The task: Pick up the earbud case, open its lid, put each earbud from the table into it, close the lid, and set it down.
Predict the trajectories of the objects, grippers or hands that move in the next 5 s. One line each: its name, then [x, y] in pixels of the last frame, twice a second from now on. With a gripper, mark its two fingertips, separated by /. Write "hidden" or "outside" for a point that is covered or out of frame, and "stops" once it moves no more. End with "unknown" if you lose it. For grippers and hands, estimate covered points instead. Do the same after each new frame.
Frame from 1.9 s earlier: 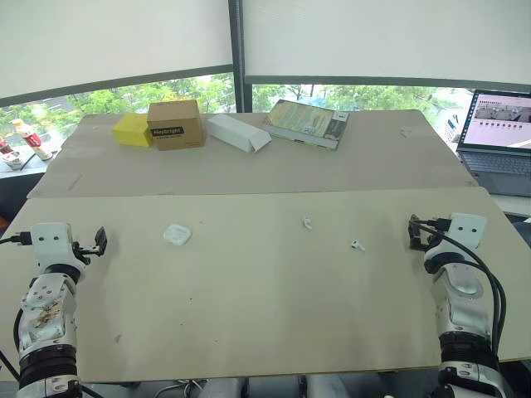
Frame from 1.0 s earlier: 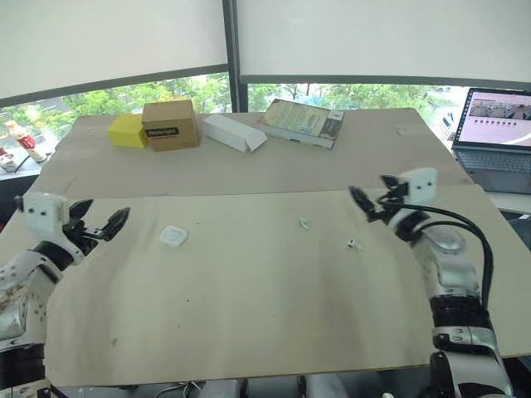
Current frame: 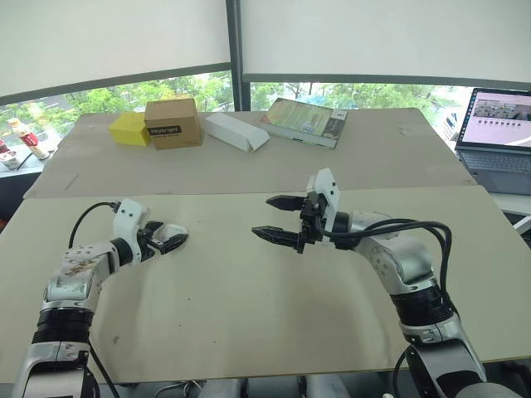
white earbud case: [174, 235] [171, 236] [181, 213] [218, 192] [239, 205] [245, 205] [270, 196] [287, 192] [276, 211] [264, 214] [261, 214]
left gripper: [187, 235]/[163, 222] [185, 236]/[161, 226] [194, 219]/[174, 202] [227, 206]/[218, 175] [242, 223]/[243, 189] [245, 223]/[245, 188] [247, 221]/[241, 181] [251, 220]/[243, 184] [255, 218]/[252, 191] [257, 220]/[257, 195] [260, 221]/[261, 196]
right gripper: [251, 229]/[265, 201] [259, 226]/[274, 198] [261, 219]/[277, 195] [250, 212]/[264, 197] [223, 218]/[239, 202] [232, 217]/[246, 204] [258, 205]/[271, 195] [277, 199]/[289, 189] [267, 218]/[275, 203] [256, 221]/[262, 205] [254, 221]/[261, 206]

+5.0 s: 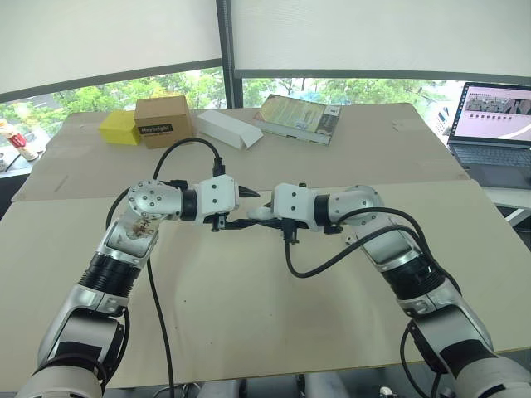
white earbud case: [261, 214] [260, 212] [258, 195] [258, 194] [254, 187] [233, 161] [225, 151] [224, 149] [225, 159] [226, 162] [227, 165]
white earbud: hidden hidden [302, 221] [302, 221] [303, 221] [305, 221] [306, 222] hidden [431, 267] [440, 276] [441, 277]
white earbud: [352, 241] [352, 241] [352, 241] [352, 241] [353, 242] hidden hidden [358, 244] [358, 244] [362, 246] [363, 247]
left gripper: [260, 221]/[261, 196] [261, 219]/[261, 206] [259, 202]/[255, 190] [260, 201]/[255, 191] [257, 199]/[251, 188] [240, 172]/[229, 165] [234, 162]/[221, 156] [234, 160]/[221, 155] [235, 168]/[222, 164] [237, 171]/[223, 167] [237, 174]/[223, 170]
right gripper: [254, 221]/[261, 206] [253, 220]/[261, 205] [263, 207]/[278, 178] [265, 193]/[285, 164] [273, 184]/[295, 166] [284, 216]/[305, 201] [296, 225]/[309, 219] [348, 242]/[353, 235] [413, 267]/[416, 259] [433, 283]/[435, 264] [433, 284]/[441, 267]

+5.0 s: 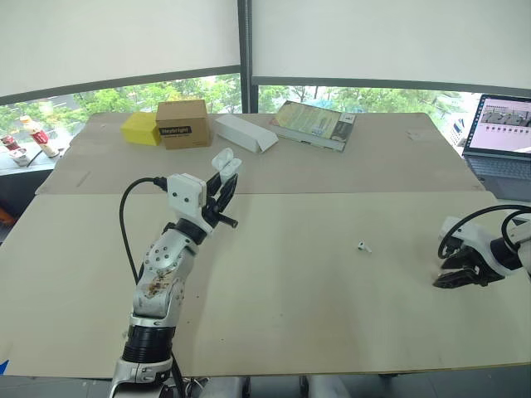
white earbud case: [227, 165] [227, 165] [234, 168] [247, 161] [252, 160] [255, 162] [254, 167] [250, 176] stops
white earbud: [441, 277] hidden hidden [250, 150] [250, 155] [251, 161] [250, 169] [248, 178] stops
left gripper: [237, 174]/[223, 170] [237, 174]/[223, 170] [244, 179]/[230, 173] [258, 171]/[244, 166] [262, 171]/[248, 166] [264, 174]/[250, 168] [262, 179]/[249, 173] [259, 186]/[246, 181] stops
right gripper: [433, 284]/[441, 267] [437, 282]/[441, 275] [343, 233]/[347, 226] [261, 162]/[268, 157] [246, 152]/[254, 148] [246, 158]/[253, 154] [275, 186]/[285, 177] [324, 227]/[338, 211] [341, 243]/[352, 224] [348, 249]/[358, 229] [358, 246]/[363, 236]

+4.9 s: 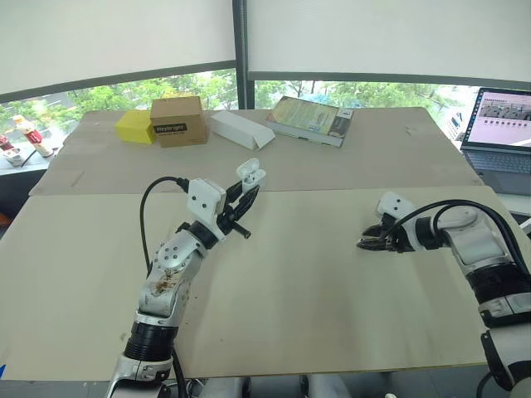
white earbud case: [251, 175] [253, 175] [256, 182] [255, 185] [255, 186] [258, 185] [263, 183] [269, 181] [273, 180] [275, 182] [267, 181]
white earbud: [249, 177] [251, 177] [254, 186] [253, 189] [253, 189] [256, 188] [261, 187] [266, 184] [270, 182] [272, 184] [264, 183]
white earbud: [363, 243] [368, 243] [458, 292] [466, 297] [462, 294] hidden hidden hidden [283, 166] [281, 175] [288, 232]
left gripper: [259, 186]/[246, 180] [261, 186]/[248, 180] [265, 192]/[251, 187] [263, 195]/[250, 190] [263, 196]/[250, 191] [267, 195]/[253, 190] [271, 194]/[258, 189] [276, 191]/[263, 186] [280, 190]/[267, 184] [281, 193]/[269, 186] [272, 193]/[260, 186]
right gripper: [357, 245]/[362, 235] [363, 247]/[368, 240] [454, 298]/[455, 289] [463, 308]/[463, 286] [460, 306]/[458, 283] [391, 260]/[393, 244] [307, 204]/[314, 196] [283, 171]/[292, 164] [277, 167]/[286, 160] [275, 183]/[284, 168] [292, 201]/[304, 180]

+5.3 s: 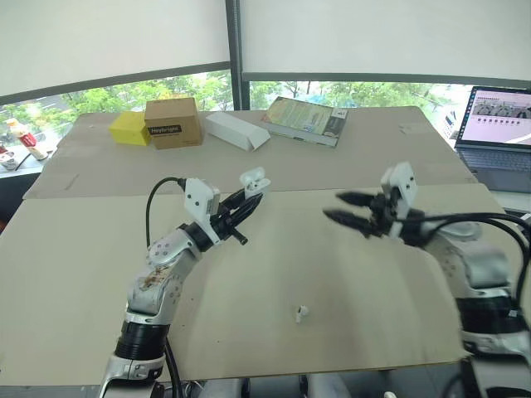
white earbud case: [255, 182] [251, 188] [251, 192] [252, 191] [253, 190] [253, 191] [251, 195] stops
white earbud: [252, 185] [249, 190] [249, 194] [251, 194] [252, 192] [251, 193] [249, 197] stops
white earbud: [301, 313] [302, 313] [302, 313] hidden hidden hidden [431, 276] stops
left gripper: [262, 193]/[250, 187] [258, 199]/[246, 192] [259, 203]/[246, 197] [260, 203]/[247, 196] [261, 201]/[248, 194] [260, 201]/[248, 195] [257, 206]/[246, 199] stops
right gripper: [323, 211]/[335, 195] [314, 301]/[310, 274] [304, 322]/[294, 295] [349, 306]/[341, 286] [409, 285]/[403, 274] [444, 272]/[436, 261] [441, 273]/[425, 248] [432, 251]/[434, 232] [436, 267]/[439, 262] [437, 271]/[440, 266] [432, 274]/[435, 269]

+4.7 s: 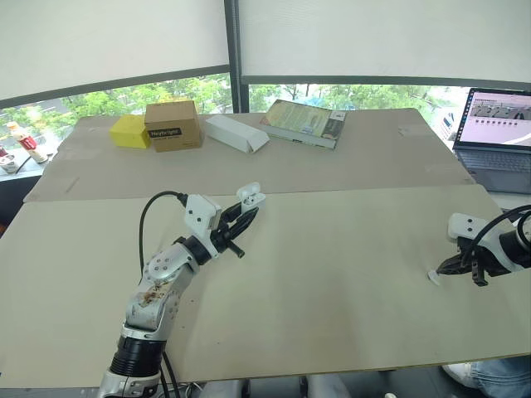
white earbud case: [251, 197] [251, 198] [251, 198] [251, 200] [251, 202] [252, 204] [253, 206] [252, 213] [250, 212] [252, 205] [261, 184]
white earbud: [250, 200] [250, 200] [250, 201] [249, 202] [250, 205] [251, 207] [251, 209] [250, 215] [248, 215] [249, 207] [258, 187]
white earbud: [434, 278] [428, 280] [424, 282] [424, 283] [424, 283] [424, 283] [425, 283] [428, 284] [432, 283] [356, 216] [291, 160]
left gripper: [258, 208]/[246, 201] [258, 208]/[246, 201] [259, 208]/[246, 202] [258, 210]/[246, 203] [258, 212]/[247, 206] [259, 214]/[247, 208] [260, 217]/[248, 210] [259, 222]/[247, 215] [257, 221]/[245, 215] [258, 214]/[246, 208] [267, 195]/[255, 188]
right gripper: [436, 272]/[440, 267] [429, 275]/[432, 271] [421, 277]/[427, 270] [417, 274]/[432, 250] [415, 275]/[435, 257] [414, 277]/[434, 265] [415, 280]/[423, 275] [417, 281]/[423, 276] [422, 279]/[428, 274] [348, 211]/[355, 205] [285, 157]/[292, 151]

